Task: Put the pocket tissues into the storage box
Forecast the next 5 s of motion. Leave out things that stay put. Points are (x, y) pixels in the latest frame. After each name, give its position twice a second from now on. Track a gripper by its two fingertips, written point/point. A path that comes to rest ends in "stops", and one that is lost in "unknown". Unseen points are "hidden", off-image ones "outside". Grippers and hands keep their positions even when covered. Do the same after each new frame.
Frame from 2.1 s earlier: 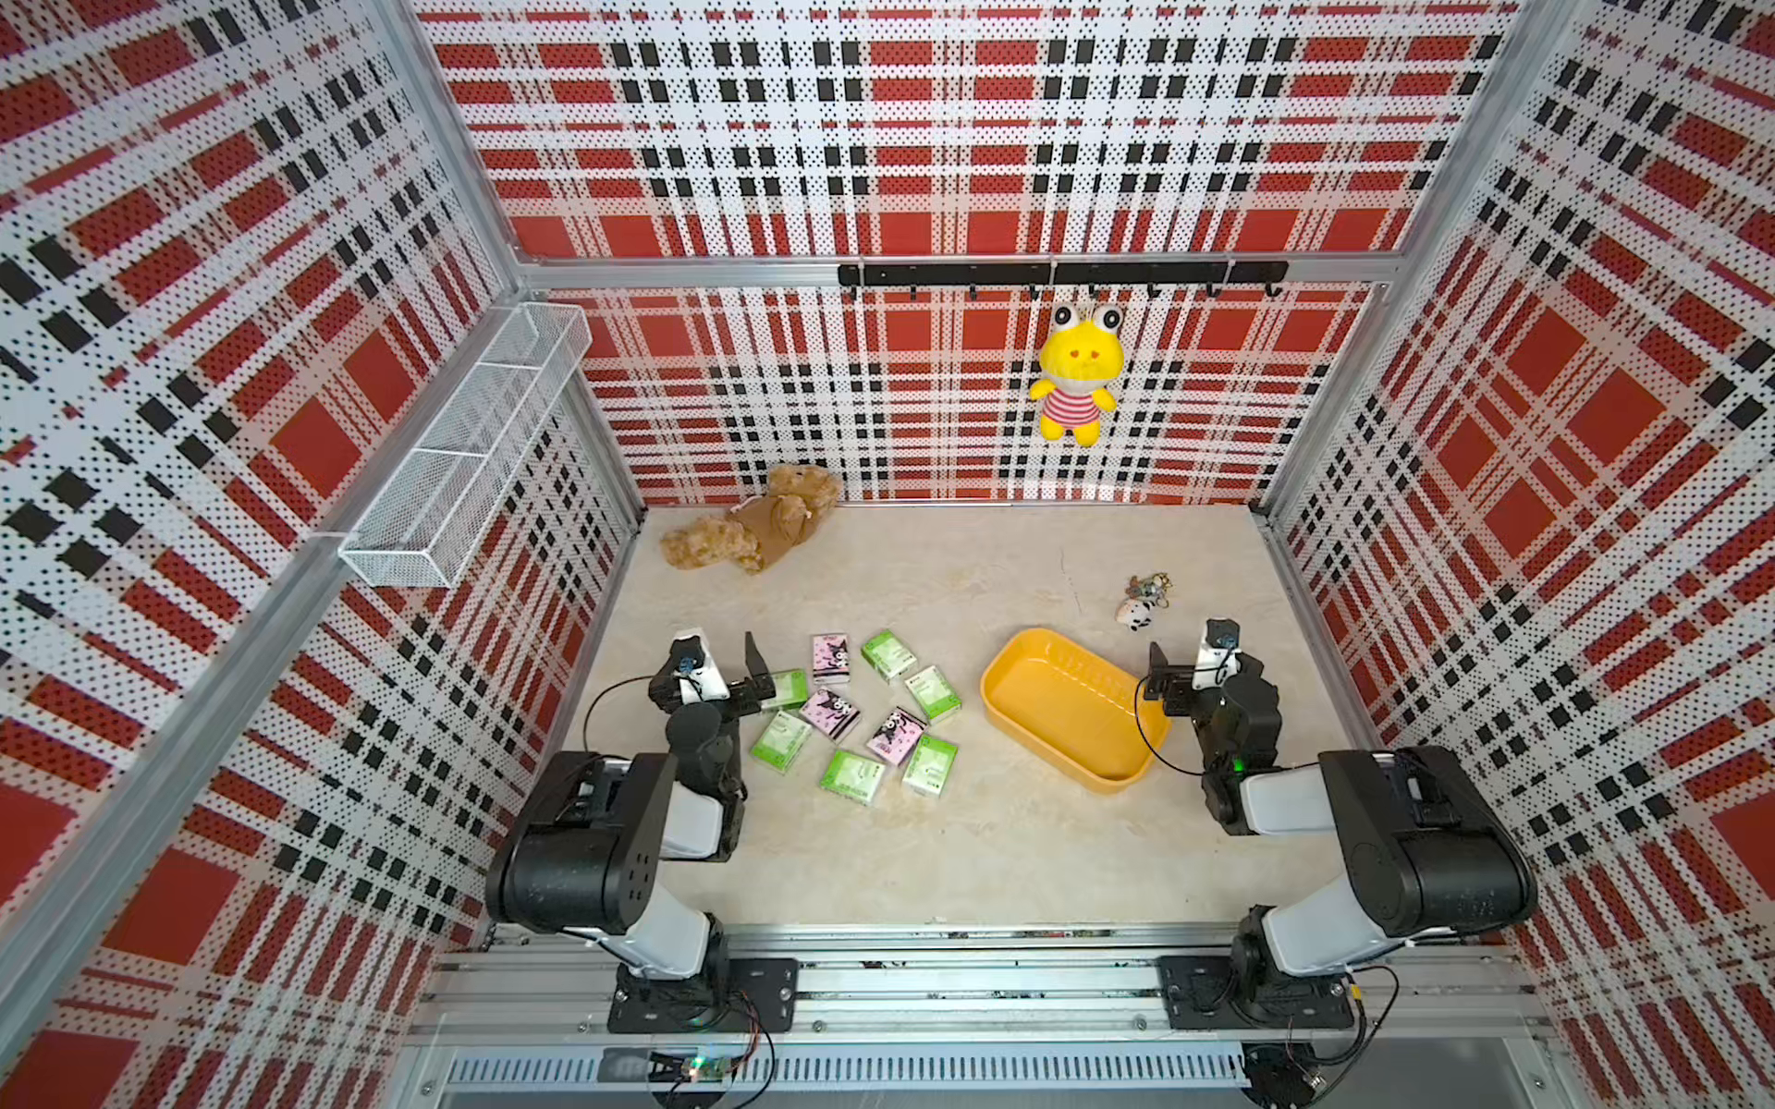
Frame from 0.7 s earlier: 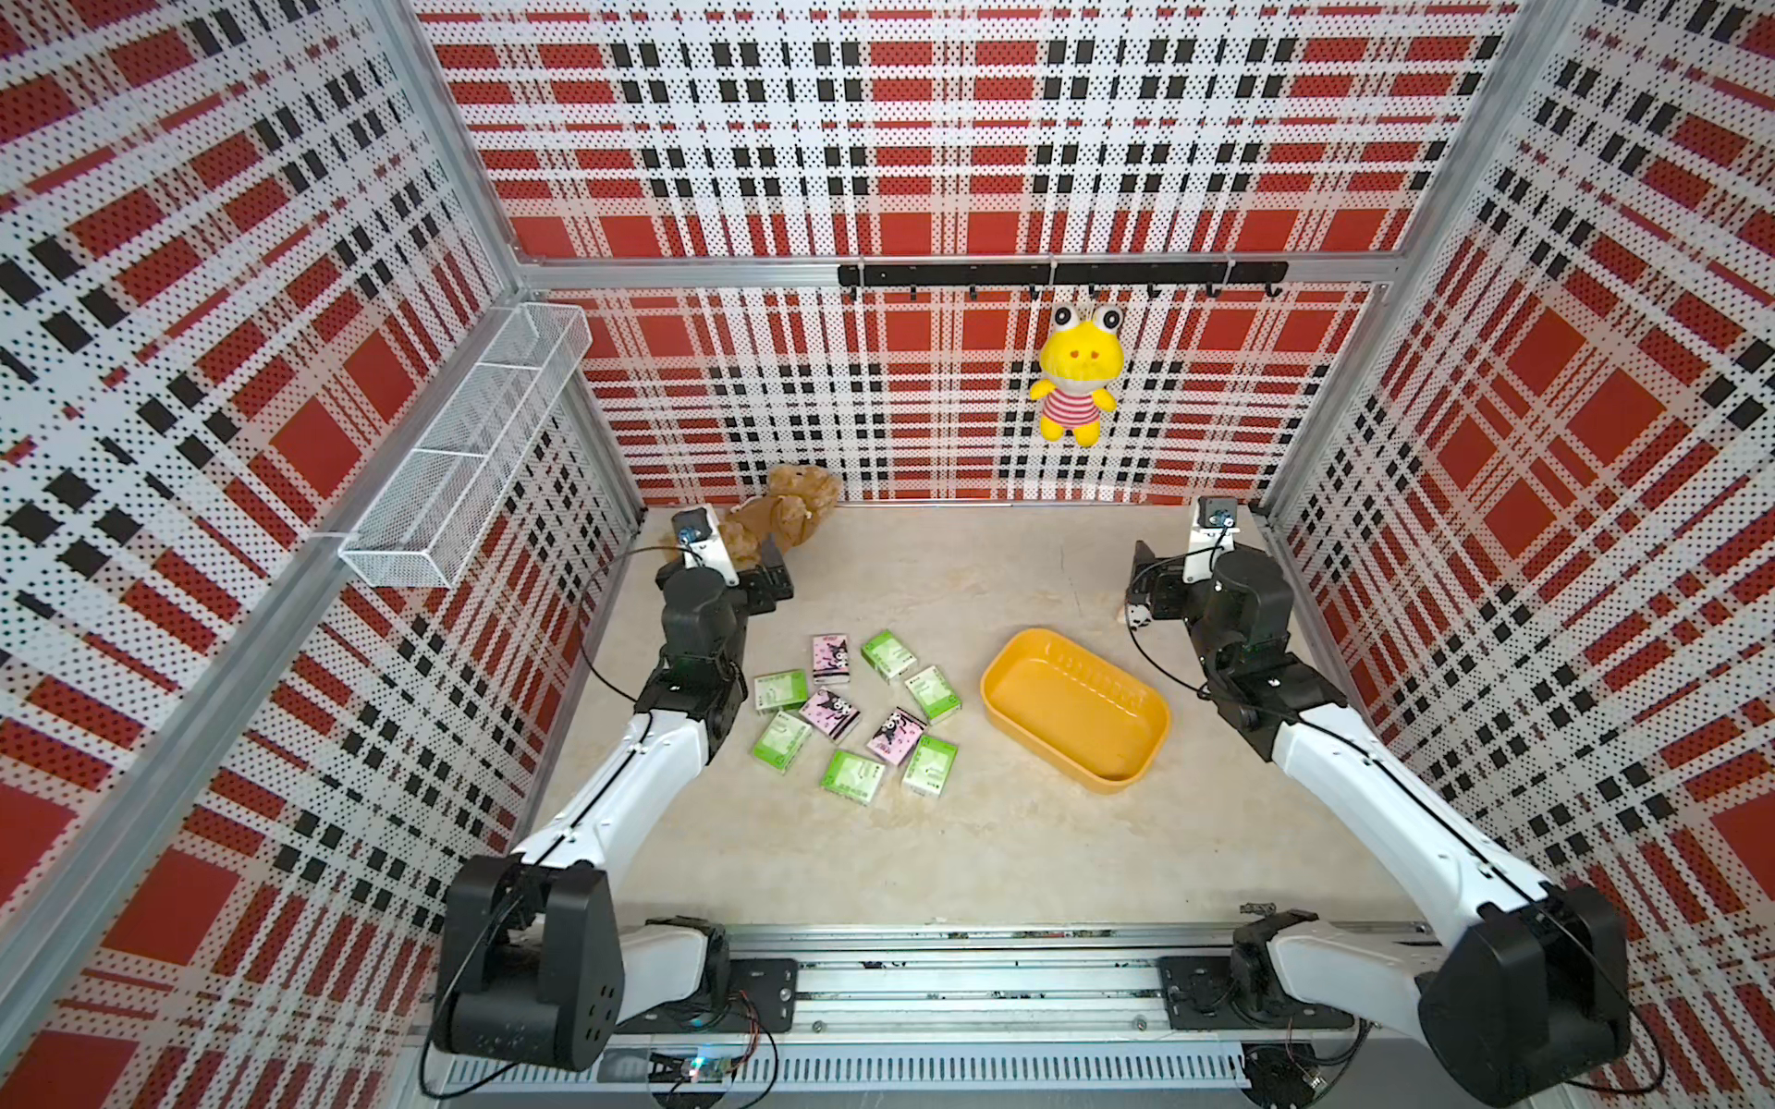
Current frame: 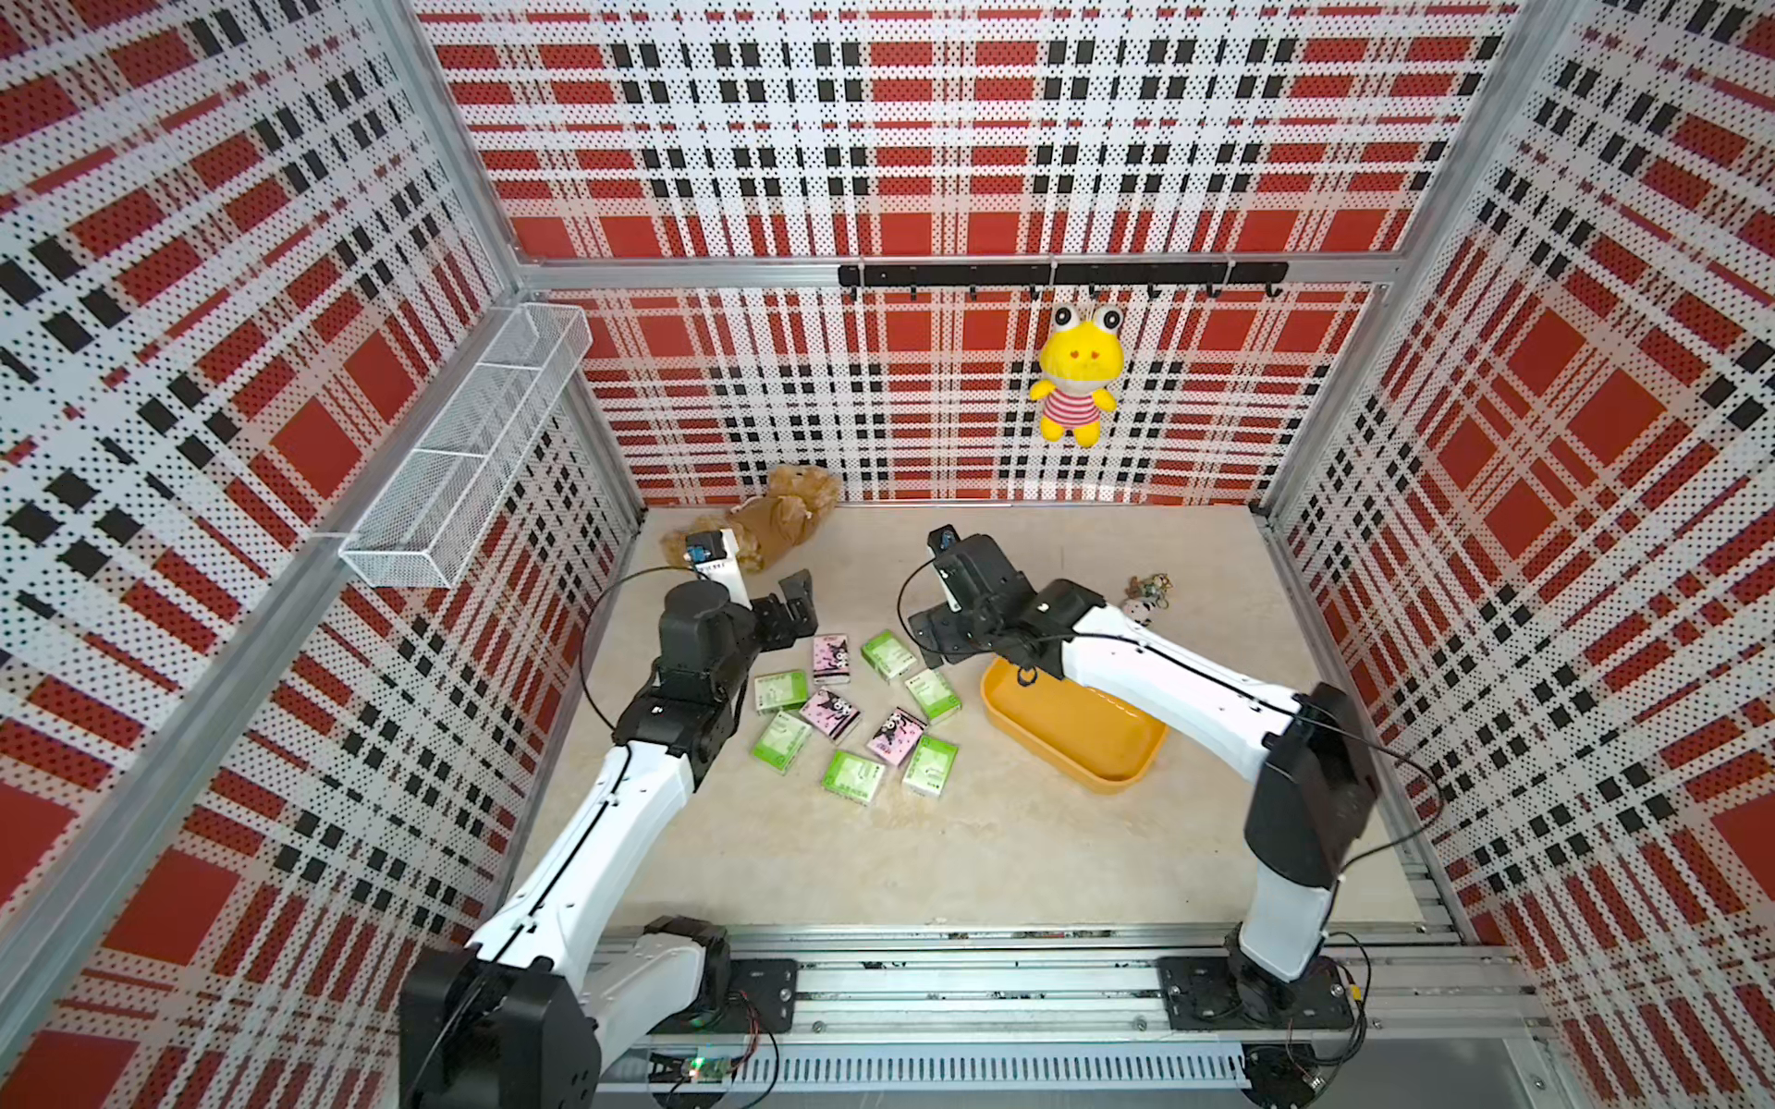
green tissue pack: (932, 690) (932, 690) (932, 690) (932, 690) (931, 690) (930, 685) (932, 657) (1007, 653) (1048, 681) (1050, 690) (1046, 696)
robot's right gripper: (925, 627)/(989, 599) (894, 655)/(948, 630) (901, 691)/(948, 667) (904, 700)/(949, 678) (910, 704)/(947, 686) (909, 692)/(936, 679) (911, 655)/(940, 642) (988, 640)/(1021, 631) (1034, 684)/(1069, 677) (1034, 685)/(1066, 675) (1027, 697)/(1057, 683)

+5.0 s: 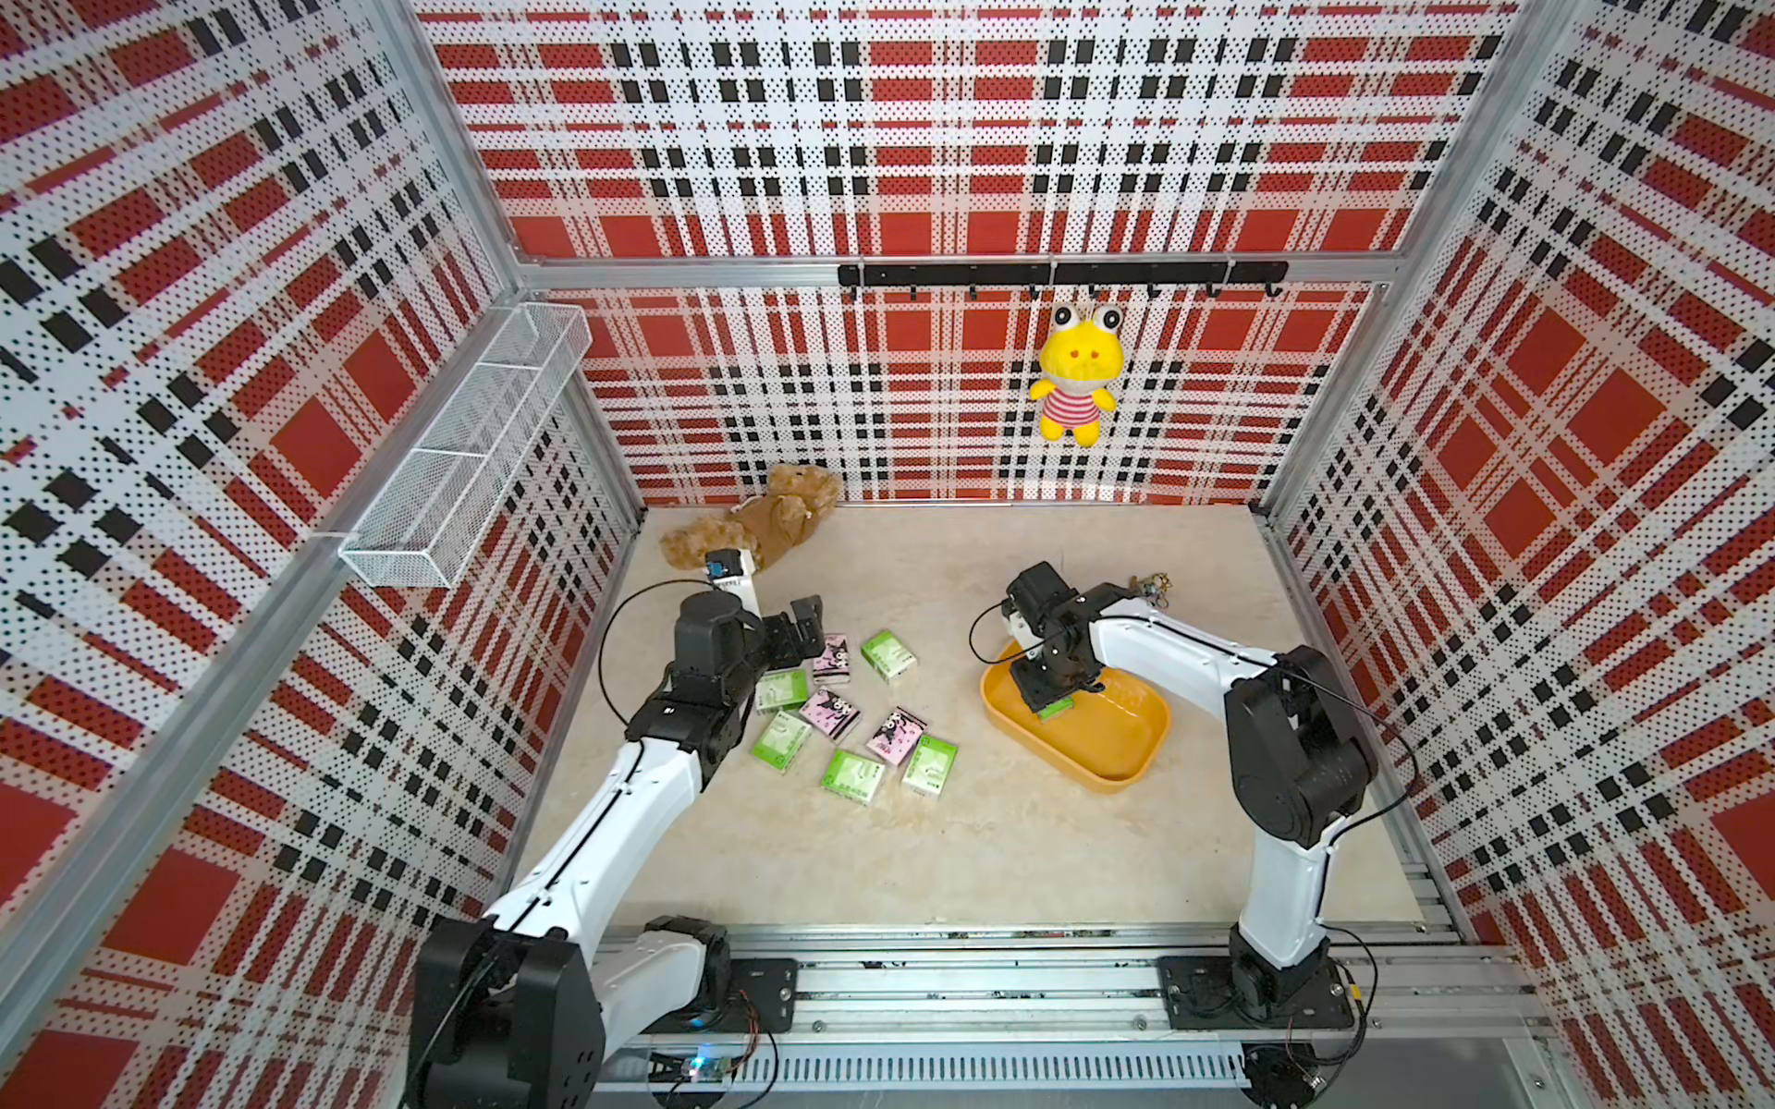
robot's right gripper: (1027, 698)/(1056, 684) (1018, 708)/(1044, 692) (1010, 715)/(1039, 696) (1002, 703)/(1034, 683) (1013, 675)/(1047, 658) (1026, 681)/(1059, 667) (1012, 691)/(1043, 680) (1001, 702)/(1031, 693) (998, 700)/(1029, 691) (1007, 632)/(1045, 617) (938, 739)/(981, 712)

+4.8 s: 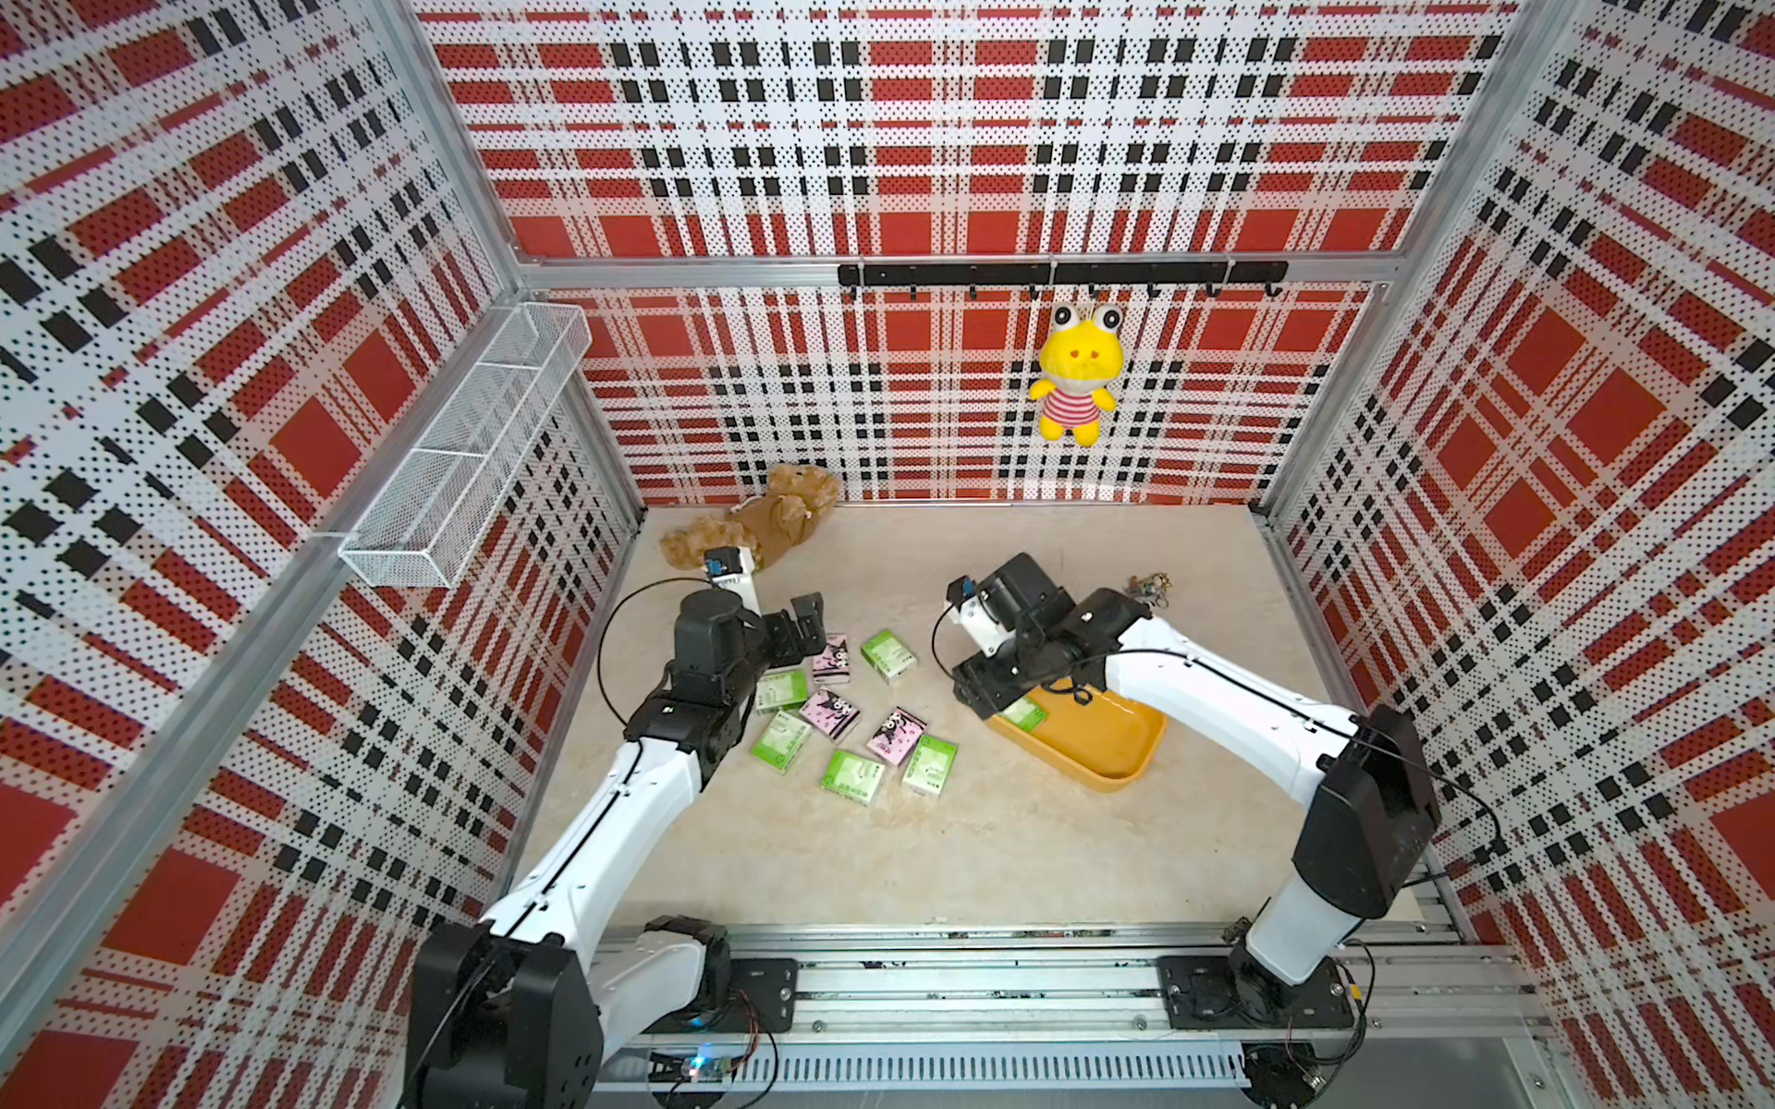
green tissue pack: (929, 765) (929, 765) (929, 765) (935, 768) (937, 768) (937, 759) (985, 679) (1043, 652) (1063, 666) (1049, 673) (1041, 678)
robot's right gripper: (961, 689)/(1000, 665) (894, 767)/(945, 749) (902, 770)/(958, 764) (906, 771)/(962, 767) (914, 774)/(964, 770) (919, 771)/(954, 765) (920, 704)/(952, 692) (1038, 663)/(1067, 649) (1052, 678)/(1074, 657) (1045, 692)/(1066, 671) (1033, 690)/(1055, 667)

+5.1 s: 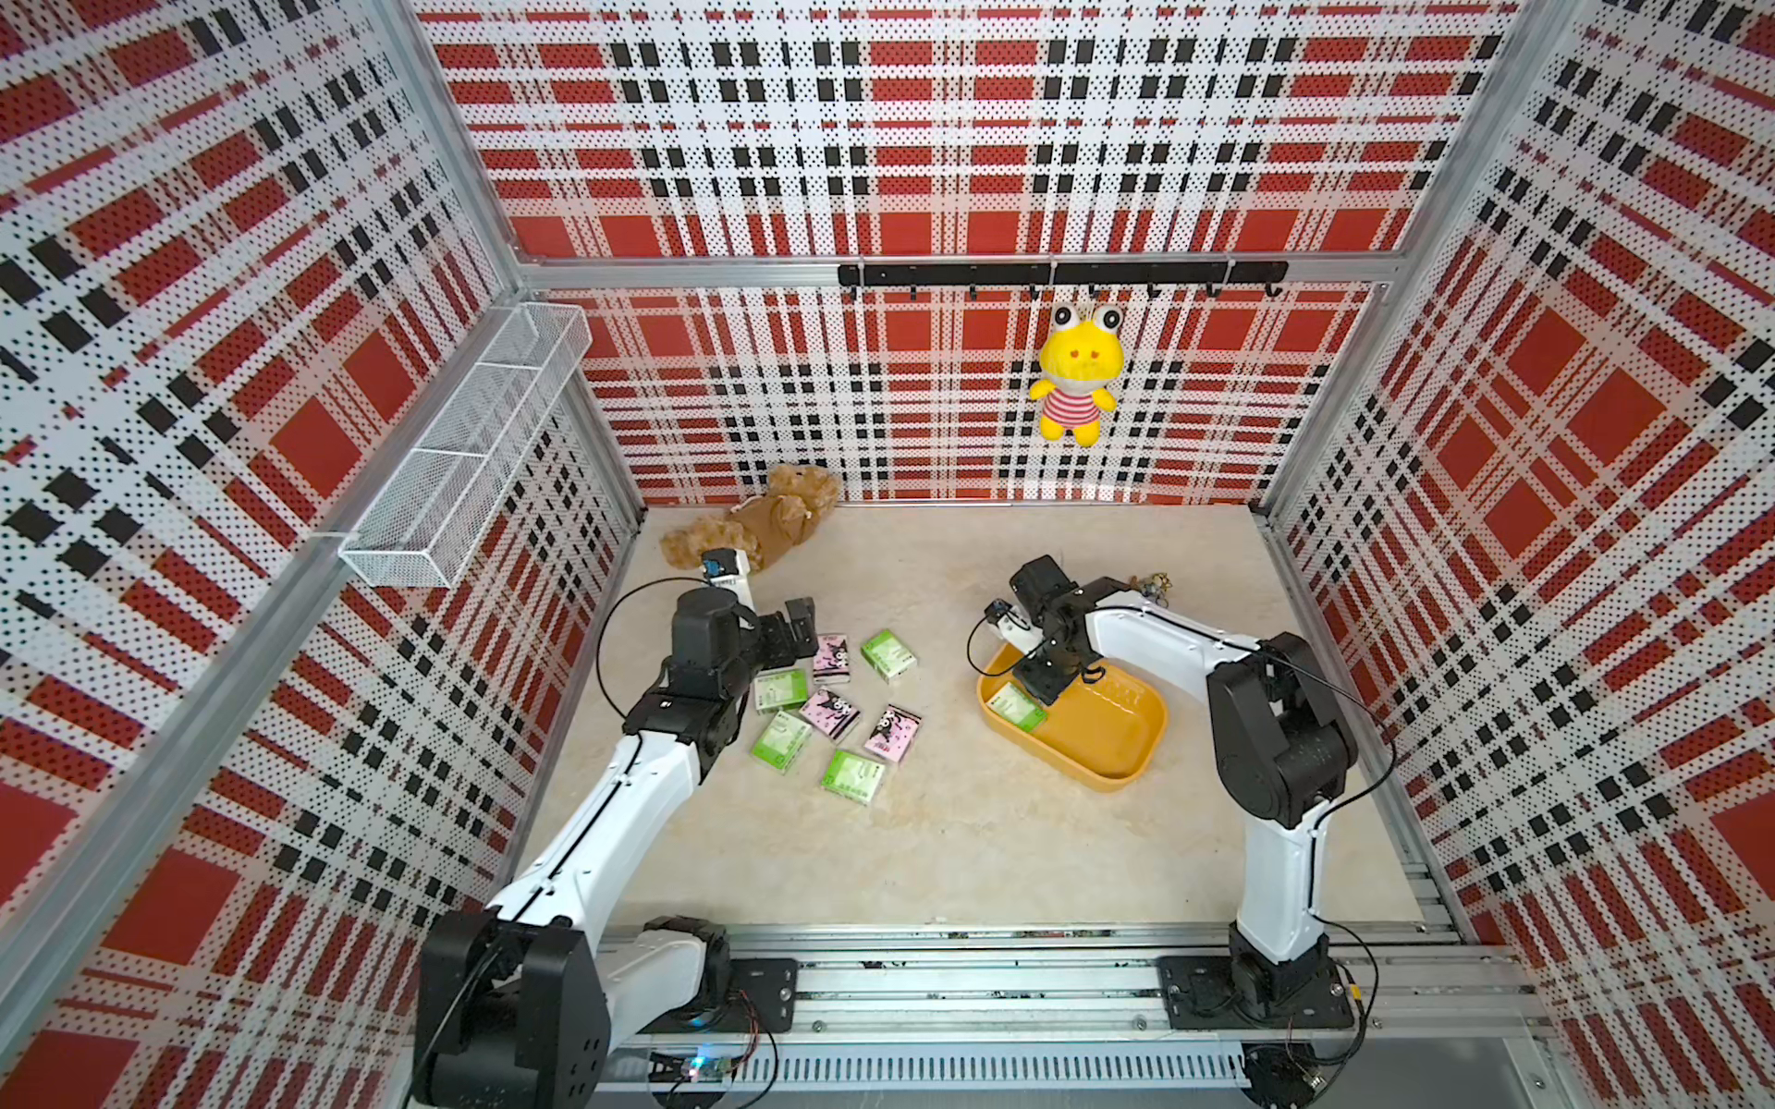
robot's left gripper: (742, 615)/(810, 603) (743, 616)/(810, 603) (743, 616)/(811, 604) (744, 615)/(811, 603) (748, 611)/(812, 596) (747, 609)/(812, 594) (676, 620)/(736, 587) (648, 629)/(705, 591) stops
robot's right gripper: (1033, 692)/(1054, 669) (1029, 694)/(1052, 670) (1026, 692)/(1052, 665) (1019, 672)/(1051, 640) (978, 621)/(1023, 581) (856, 683)/(920, 661) (831, 775)/(881, 728) (828, 798)/(867, 746) (828, 800)/(862, 750) (831, 808)/(859, 765) (836, 796)/(857, 766)

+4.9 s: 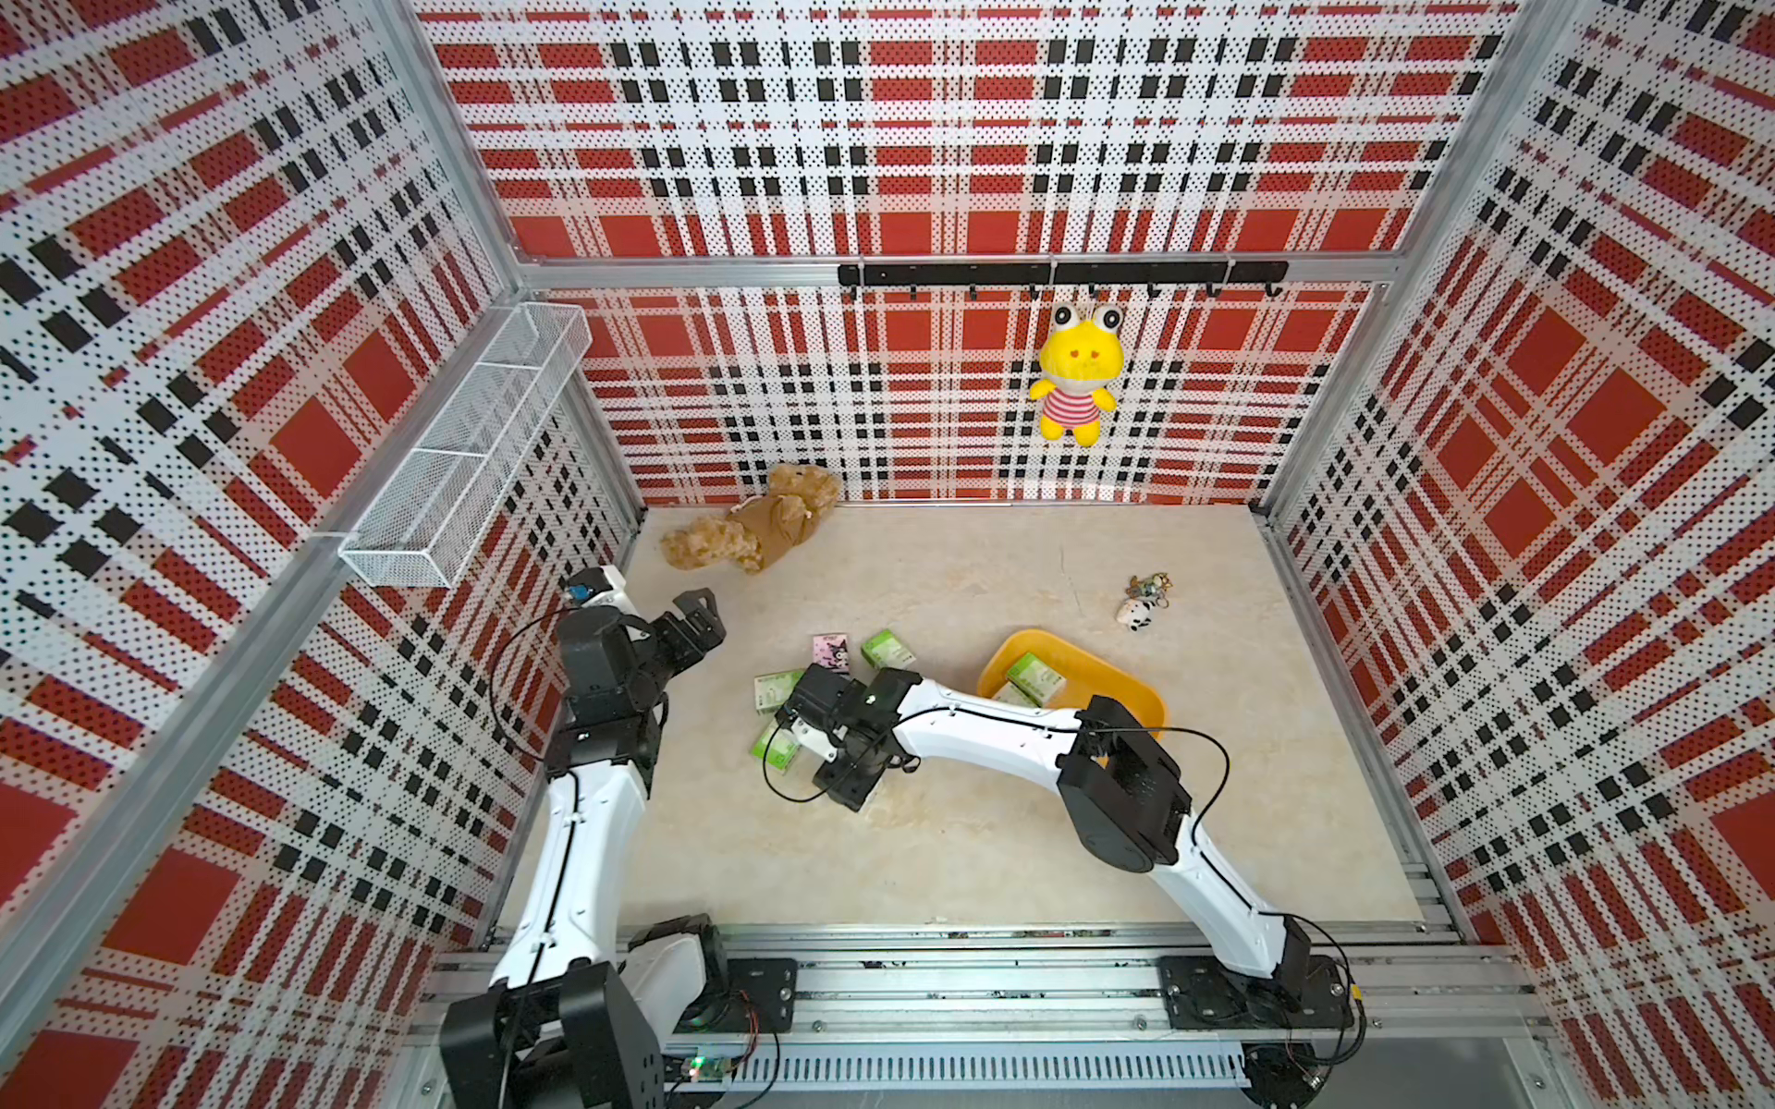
green tissue pack: (851, 779) (926, 699) (1065, 682) (1096, 703) (1098, 729) (1086, 725) (1077, 721) (1071, 715) stops
robot's right gripper: (836, 798)/(856, 767) (898, 706)/(923, 681) (1043, 686)/(1071, 665) (1071, 704)/(1103, 692) (1072, 722)/(1109, 728) (1067, 713)/(1104, 725) (1055, 711)/(1098, 727) (1046, 687)/(1098, 708) (1059, 715)/(1111, 738) (1039, 708)/(1088, 732) (1022, 692)/(1070, 713)

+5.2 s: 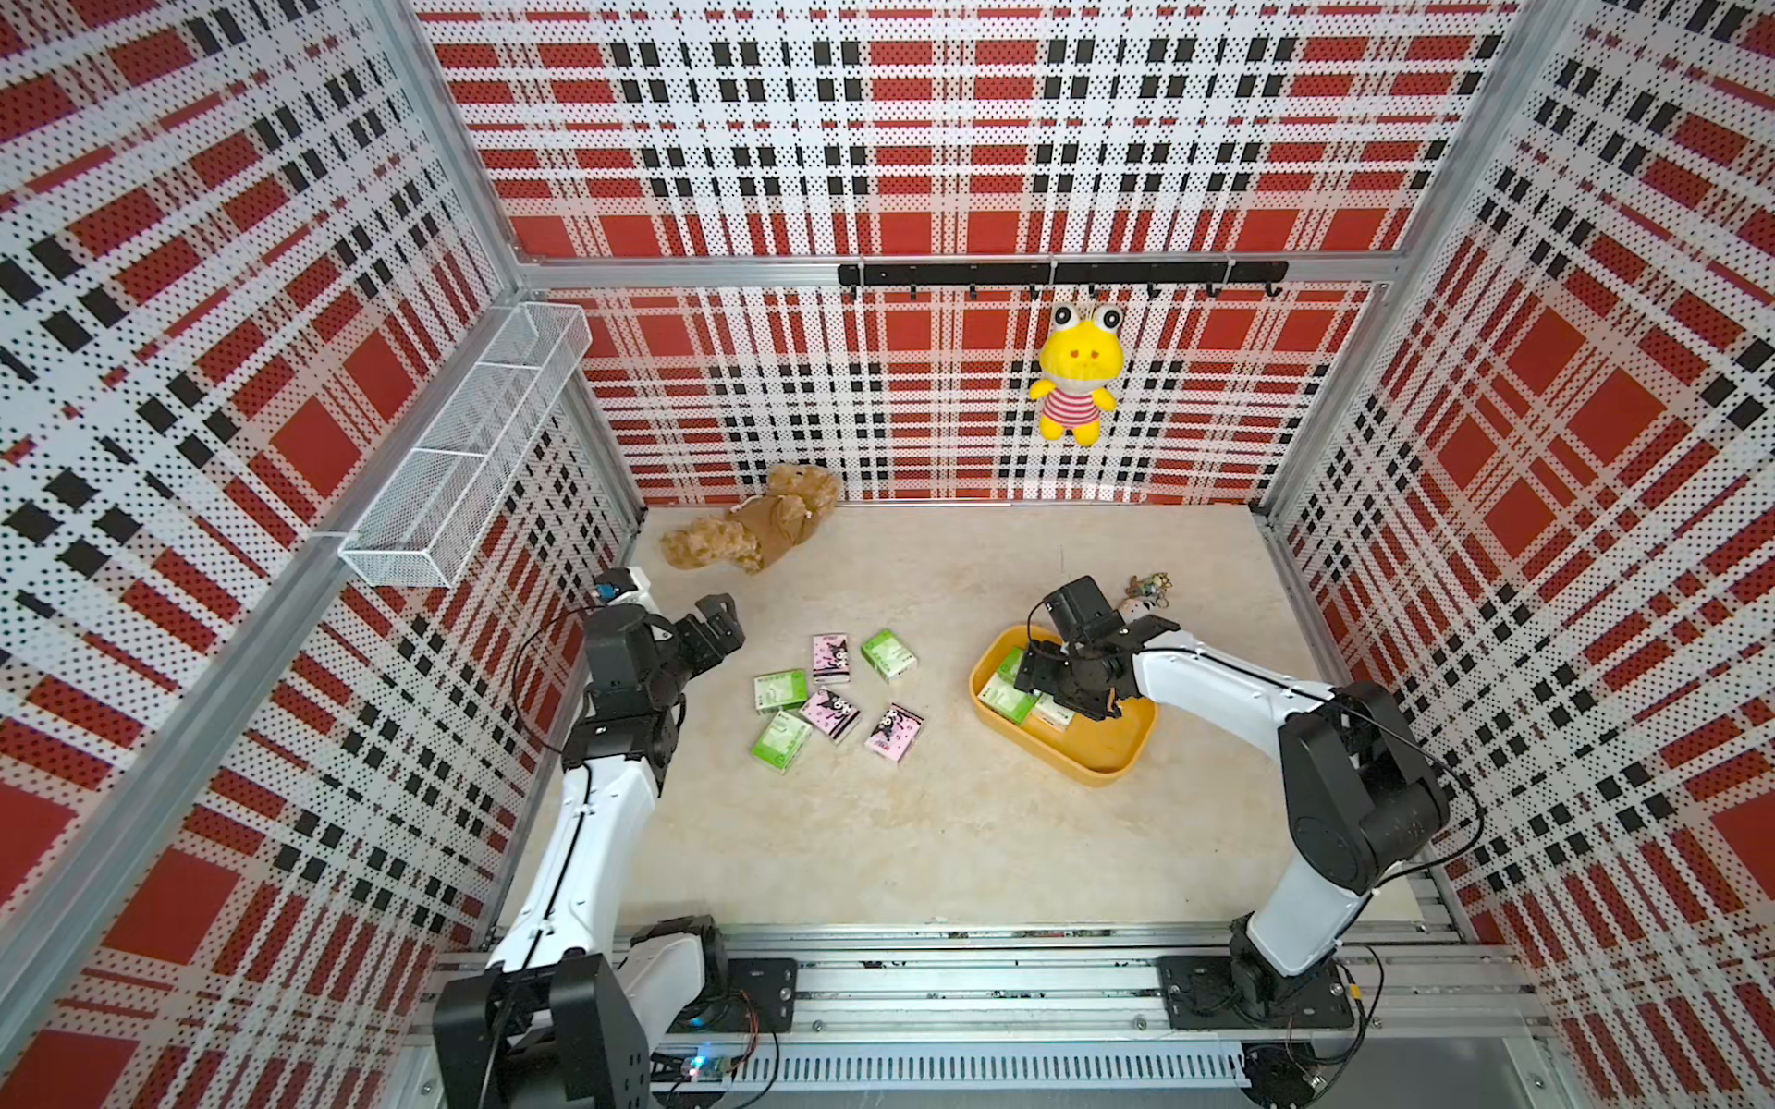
pink tissue pack: (893, 732) (893, 732) (893, 732) (893, 732) (893, 732) (892, 732) (895, 724) (954, 703) (1063, 725) (1106, 713) (1105, 725)
robot's right gripper: (1018, 680)/(1068, 701) (971, 652)/(1027, 655) (884, 710)/(938, 697) (869, 728)/(928, 727) (868, 723)/(927, 732) (875, 727)/(920, 735) (880, 723)/(906, 726) (952, 659)/(981, 666) (1056, 708)/(1084, 723) (1097, 698)/(1125, 714) (1097, 721)/(1127, 734)

